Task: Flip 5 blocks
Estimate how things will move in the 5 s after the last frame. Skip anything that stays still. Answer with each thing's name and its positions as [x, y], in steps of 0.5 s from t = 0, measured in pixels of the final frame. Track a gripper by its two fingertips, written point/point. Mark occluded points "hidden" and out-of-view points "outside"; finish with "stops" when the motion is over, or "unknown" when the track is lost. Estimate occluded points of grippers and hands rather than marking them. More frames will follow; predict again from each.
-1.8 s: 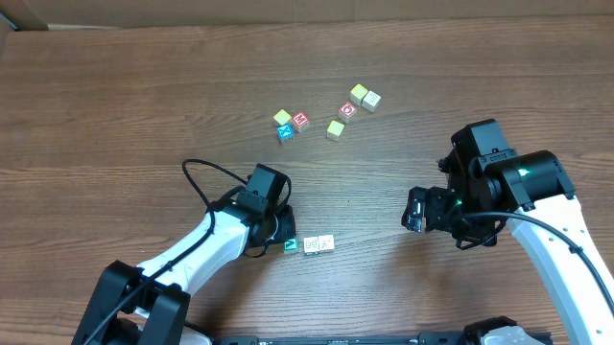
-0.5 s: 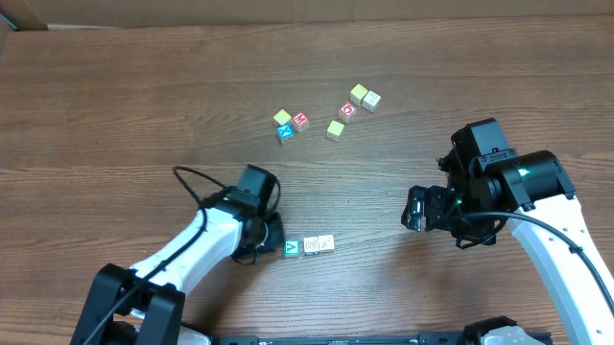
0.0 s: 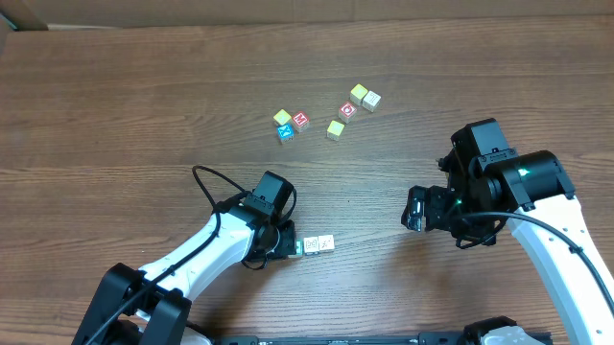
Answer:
robot's left gripper: [282, 250]/[282, 250] [284, 247]/[285, 247] [275, 265]/[275, 265] [293, 275]/[293, 275] [297, 265]/[297, 265] [296, 266]/[296, 266] [303, 265]/[303, 265] [307, 262]/[307, 262] stops

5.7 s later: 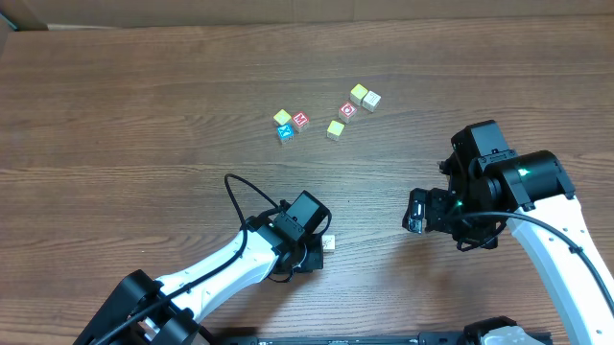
robot's left gripper: [310, 261]/[310, 261] [300, 267]/[301, 267] [277, 257]/[277, 257] [279, 242]/[279, 242] [282, 239]/[282, 239] [284, 237]/[284, 237] [286, 237]/[286, 237] [275, 246]/[275, 246] stops
robot's right gripper: [404, 224]/[454, 236] [404, 223]/[453, 234] [404, 222]/[453, 233] [404, 222]/[453, 234] [404, 222]/[453, 234] [404, 222]/[453, 234] [404, 223]/[453, 234] [412, 214]/[434, 219] [390, 235]/[393, 235] [367, 246]/[367, 246] [362, 240]/[362, 240]

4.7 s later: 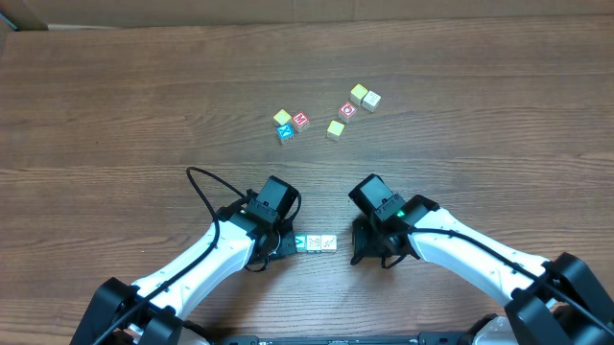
green letter V block: [299, 243] [299, 243] [299, 243] [298, 244] [297, 244] [296, 244] [295, 244] [295, 242] [297, 239] [299, 234] [303, 223]
robot's left gripper: [278, 246]/[278, 246] [282, 244]/[282, 244] [282, 244]/[282, 244] [283, 245]/[283, 245] [282, 245]/[282, 245] [283, 246]/[283, 246] [282, 244]/[283, 244] [282, 241]/[282, 241] [285, 236]/[285, 236] [285, 232]/[285, 232] [287, 225]/[287, 225]
robot's right gripper: [365, 245]/[365, 245] [359, 239]/[359, 239] [347, 241]/[347, 241] [341, 242]/[341, 242] [335, 246]/[335, 246] [334, 245]/[334, 245] [334, 245]/[334, 245] [333, 250]/[333, 250] [333, 252]/[333, 252] [332, 252]/[332, 252] [329, 255]/[329, 255]

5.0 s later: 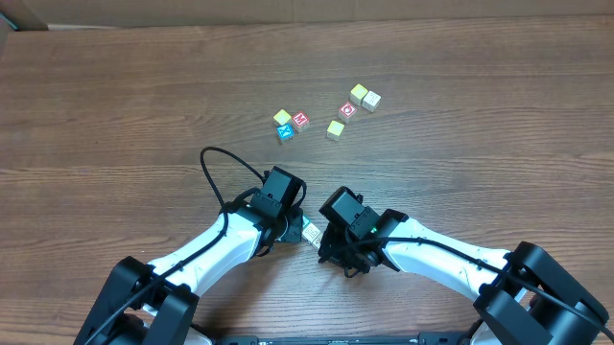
robot's left gripper: [287, 225]/[287, 225] [288, 224]/[288, 224] [271, 209]/[272, 209] [287, 202]/[287, 202] [298, 213]/[298, 213] stops
robot's right gripper: [329, 255]/[329, 255] [328, 256]/[328, 256] [329, 257]/[330, 257] [329, 258]/[329, 258] [329, 258]/[329, 258] [326, 257]/[327, 257] [322, 260]/[322, 260] [321, 261]/[321, 261] stops

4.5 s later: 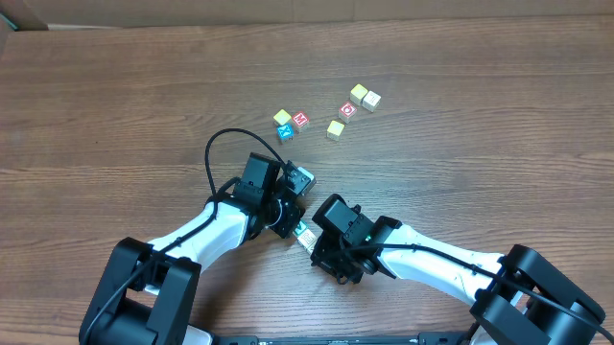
robot's right gripper: [320, 264]/[320, 264] [318, 264]/[318, 264] [316, 263]/[316, 263] [314, 262]/[314, 262] [314, 262]/[314, 262] [308, 266]/[308, 266] [306, 269]/[306, 269] [305, 269]/[305, 269] stops

